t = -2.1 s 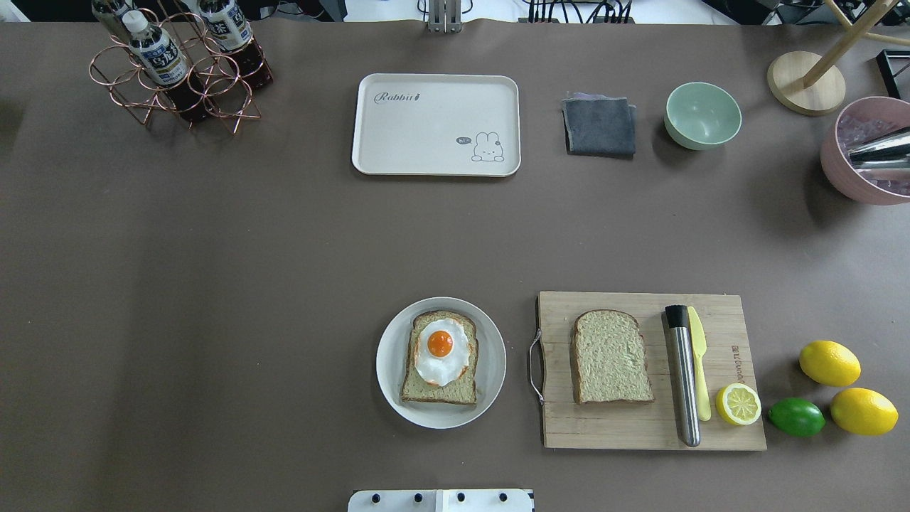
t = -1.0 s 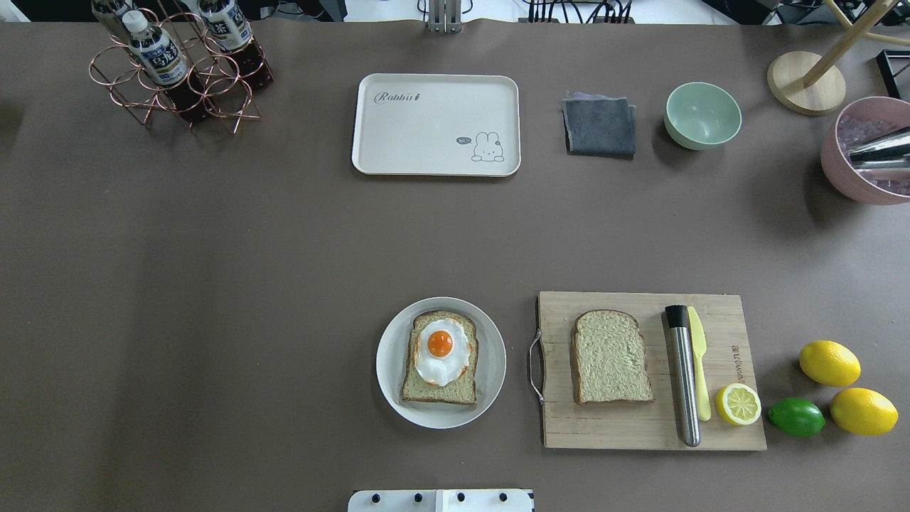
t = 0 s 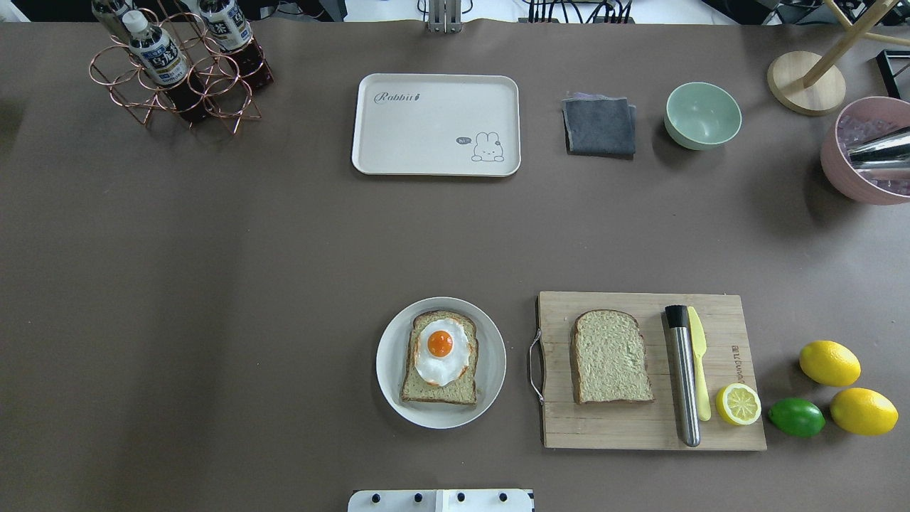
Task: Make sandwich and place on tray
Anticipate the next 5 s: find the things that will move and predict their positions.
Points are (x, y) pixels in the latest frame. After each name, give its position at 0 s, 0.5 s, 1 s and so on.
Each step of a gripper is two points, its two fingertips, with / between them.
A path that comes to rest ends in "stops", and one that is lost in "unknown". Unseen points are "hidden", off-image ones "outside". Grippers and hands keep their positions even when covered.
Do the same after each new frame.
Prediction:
plain bread slice: (611, 357) (611, 357) (611, 357) (611, 357) (611, 357) (611, 357) (611, 357) (611, 357) (609, 357) (599, 355) (587, 353)
robot's right gripper: outside outside (834, 196)/(891, 195) (720, 238)/(776, 243) (642, 291)/(695, 295) (614, 335)/(665, 336) (604, 354)/(652, 356) (607, 356)/(650, 358) (611, 356)/(648, 358) (623, 357)/(633, 358) (623, 356)/(624, 356)

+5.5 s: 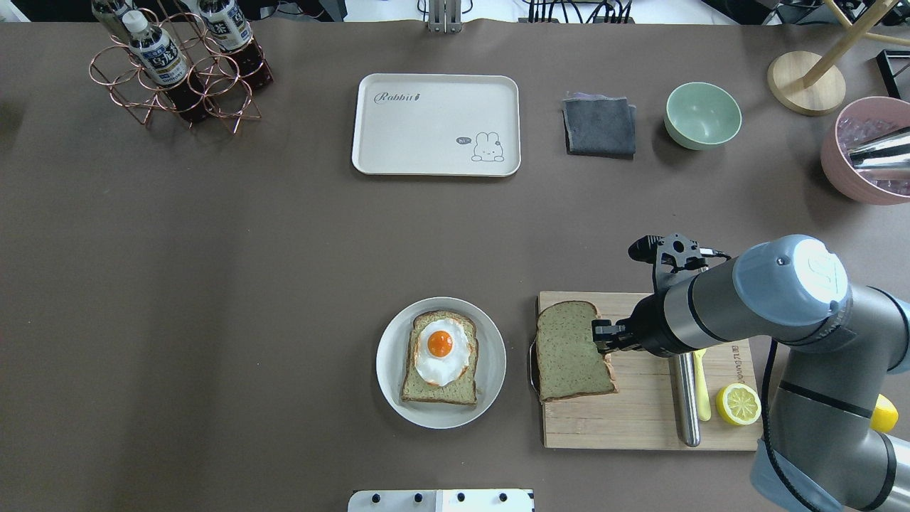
plain bread slice: (574, 351) (526, 348) (477, 345) (445, 344) (443, 348) stops
robot's left gripper: outside outside outside outside outside outside outside outside outside outside (12, 222)/(71, 203)
robot's right gripper: (601, 346)/(602, 346) (557, 325)/(558, 325) (503, 322)/(504, 323) (465, 339)/(466, 339) (460, 346)/(461, 346) (469, 349)/(471, 350) (461, 347)/(482, 352) (464, 320)/(510, 333) (518, 266)/(565, 278) (610, 234)/(661, 240) (704, 227)/(753, 227)

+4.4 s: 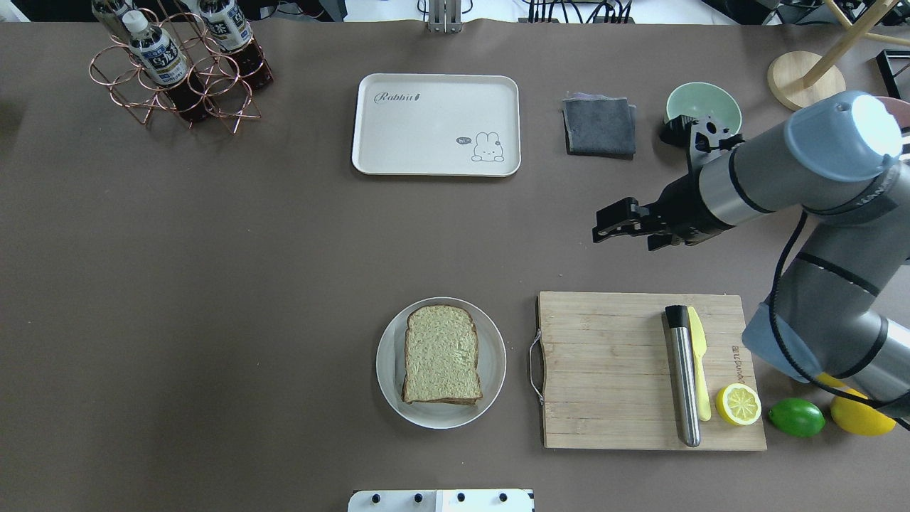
plain bread slice: (441, 354) (441, 354) (441, 354) (441, 354) (441, 354) (441, 354) (441, 354) (441, 353) (443, 350) (445, 346) (436, 278)
round white plate: (441, 363) (441, 363) (441, 363) (441, 363) (441, 363) (441, 363) (441, 363) (441, 361) (441, 355) (442, 349) (431, 282)
bread slice with egg topping: (441, 360) (441, 360) (441, 360) (441, 360) (441, 360) (441, 360) (441, 360) (441, 359) (441, 354) (442, 349) (431, 282)
robot's left gripper: outside outside/(44, 200) (206, 266)/(263, 251) (305, 326)/(359, 320) (339, 344)/(384, 341) (358, 356)/(392, 355) (366, 363)/(389, 362) (369, 367)/(391, 366) (377, 374)/(388, 373) (382, 358)/(384, 358) (364, 291)/(366, 290)
robot's right gripper: (597, 237)/(647, 244) (697, 226)/(746, 227) (732, 227)/(782, 228) (768, 235)/(818, 234) (783, 240)/(833, 239) stops

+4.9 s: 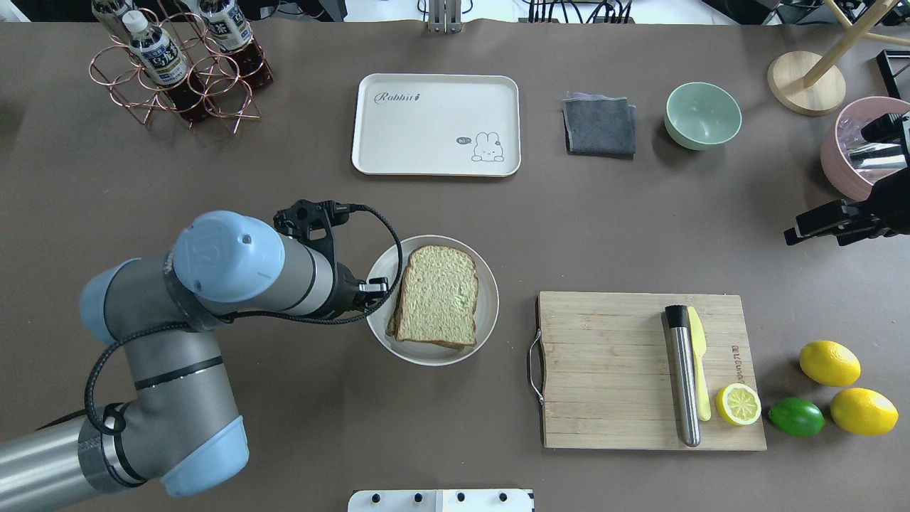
plain bread slice: (437, 296) (432, 220) (428, 145) (433, 129) (439, 118) (445, 111) (450, 114) stops
round white plate: (432, 300) (426, 225) (420, 150) (425, 134) (432, 122) (438, 115) (443, 120) stops
bread slice with egg topping: (432, 300) (427, 225) (423, 149) (428, 133) (434, 122) (439, 115) (444, 119) stops
robot's left gripper: (369, 308)/(371, 307) (359, 232)/(361, 232) (362, 163)/(364, 162) (362, 135)/(364, 135) (376, 121)/(378, 121) (388, 124)/(390, 124) (382, 132)/(403, 127) (353, 127)/(391, 116) (255, 159)/(302, 153) (88, 175)/(142, 178) outside
robot's right gripper: (788, 239)/(838, 239) (788, 239)/(837, 240) (787, 238)/(836, 238) (786, 233)/(835, 233) (788, 229)/(837, 229) (790, 227)/(840, 227) (790, 225)/(840, 226) (795, 221)/(845, 222) (826, 216)/(877, 217) outside outside

